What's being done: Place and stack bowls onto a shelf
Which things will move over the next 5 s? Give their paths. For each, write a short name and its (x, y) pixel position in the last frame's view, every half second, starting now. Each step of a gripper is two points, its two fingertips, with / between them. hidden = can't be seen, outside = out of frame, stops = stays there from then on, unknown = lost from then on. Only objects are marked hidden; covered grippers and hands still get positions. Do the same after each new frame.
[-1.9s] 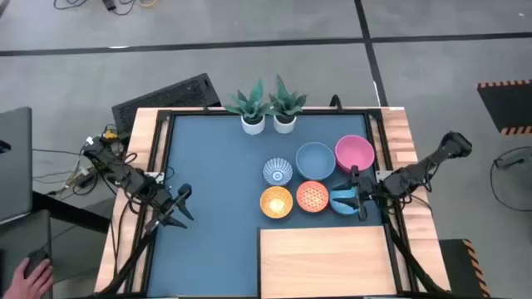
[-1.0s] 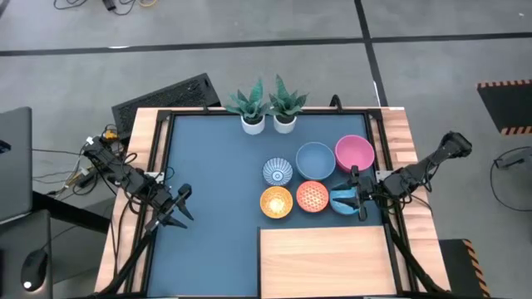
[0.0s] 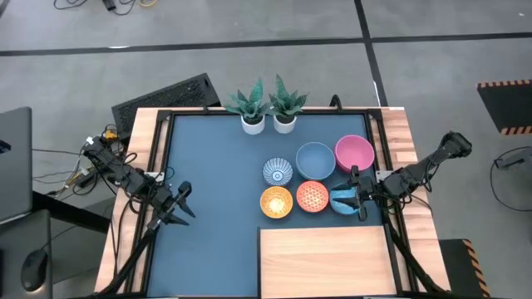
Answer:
robot's left gripper: (195, 217)/(190, 224) (201, 202)/(198, 207) (197, 166)/(195, 166) (189, 151)/(187, 150) (186, 144)/(183, 144) (182, 134)/(178, 136) (182, 128)/(181, 132) (184, 131)/(183, 134) stops
robot's right gripper: (332, 198)/(331, 189) (332, 197)/(331, 188) (331, 192)/(331, 182) (341, 180)/(337, 177) (351, 163)/(344, 162) (358, 155)/(360, 151) (359, 188)/(370, 184) (351, 193)/(363, 188) (353, 194)/(365, 189) (353, 195)/(365, 189) (347, 197)/(356, 191)

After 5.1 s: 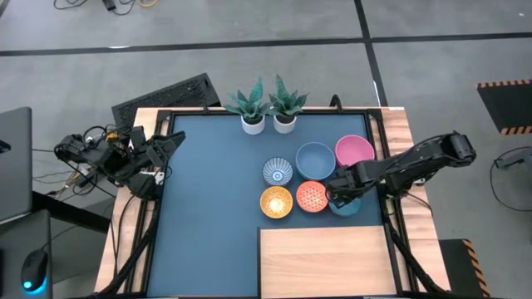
small light blue bowl: (345, 200) (342, 203) (342, 194) (340, 188) (320, 197) (296, 227) (286, 260) (289, 264) stops
robot's left gripper: (185, 132)/(185, 136) (184, 131)/(185, 135) (184, 131)/(185, 135) (184, 131)/(185, 135) (185, 132)/(186, 135) (190, 140)/(189, 145) (194, 148)/(193, 153) stops
robot's right gripper: (347, 197)/(356, 191) (353, 195)/(354, 195) (358, 190)/(360, 189) (353, 179)/(354, 179) (326, 184)/(327, 183) (298, 215)/(299, 213) (292, 241)/(293, 240) (297, 247)/(298, 245) (296, 248)/(296, 247) (295, 248)/(296, 247) (293, 252)/(296, 245)

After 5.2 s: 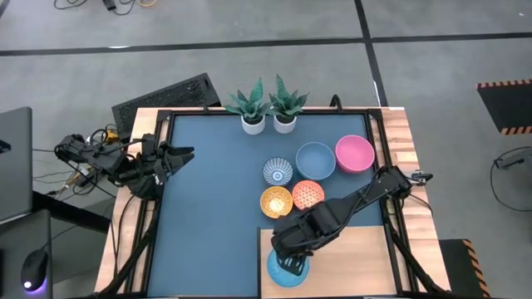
blue and white striped bowl: (278, 172) (278, 172) (278, 172) (278, 172) (278, 172) (278, 172) (278, 164) (276, 159) (275, 177) (281, 218) (284, 255)
robot's right gripper: (292, 253)/(297, 241) (291, 199)/(294, 185) (284, 179)/(282, 166) (285, 161)/(286, 150) (277, 160)/(278, 149) (276, 165)/(277, 156) (280, 158)/(280, 157) (276, 145)/(276, 144) (277, 156)/(277, 155) (284, 218)/(284, 217) (284, 242)/(284, 241)

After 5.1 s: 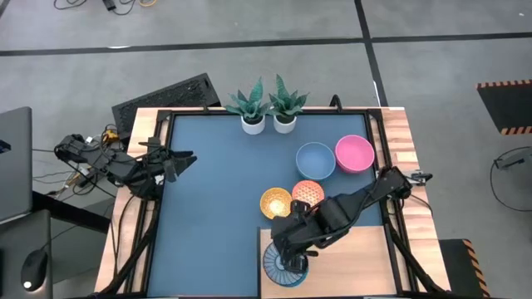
robot's left gripper: (194, 153)/(197, 158) (194, 153)/(197, 158) (194, 153)/(197, 157) (194, 153)/(197, 157) (194, 153)/(197, 157) (194, 152)/(197, 157) (192, 149)/(196, 153) (191, 147)/(194, 150) stops
robot's right gripper: (284, 243)/(285, 241) (289, 245)/(289, 244) (290, 248)/(290, 243) (289, 246)/(290, 239) (291, 241)/(292, 233) (289, 246)/(289, 246) (299, 238)/(299, 238) (327, 191)/(332, 183) (322, 194)/(330, 187) (316, 198)/(323, 192) (320, 196)/(321, 196)

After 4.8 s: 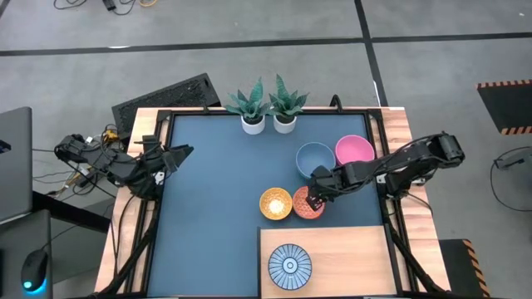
red patterned bowl: (308, 203) (309, 200) (304, 204) (298, 229) (292, 254) (296, 259) (298, 259) (296, 258) (294, 258) stops
robot's right gripper: (319, 195)/(319, 195) (321, 195)/(321, 194) (313, 176)/(314, 176) (305, 196)/(306, 196) (297, 243)/(298, 242) (301, 241)/(302, 241) (305, 244)/(305, 243) (302, 243)/(302, 242) (302, 237)/(302, 236) (299, 239)/(299, 239) (298, 244)/(298, 243)

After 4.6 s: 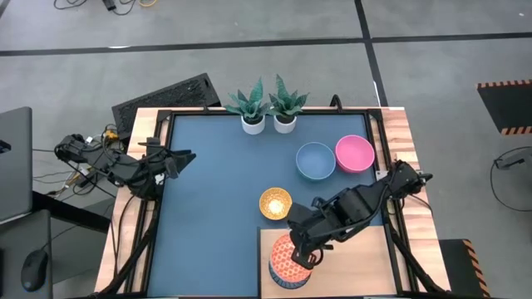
robot's left gripper: (192, 151)/(196, 155) (192, 151)/(196, 155) (192, 151)/(196, 155) (192, 152)/(196, 155) (192, 152)/(196, 155) (192, 152)/(196, 155) (192, 152)/(196, 156) (207, 172)/(208, 178) (217, 181)/(218, 189) (225, 199)/(220, 209) (227, 199)/(223, 209)
robot's right gripper: (299, 240)/(299, 240) (298, 244)/(298, 243) (299, 246)/(299, 245) (299, 246)/(299, 245) (298, 248)/(300, 244) (297, 240)/(298, 236) (292, 237)/(292, 233) (293, 234)/(293, 234) (286, 240)/(287, 239) (283, 237)/(283, 236) (289, 195)/(289, 193)

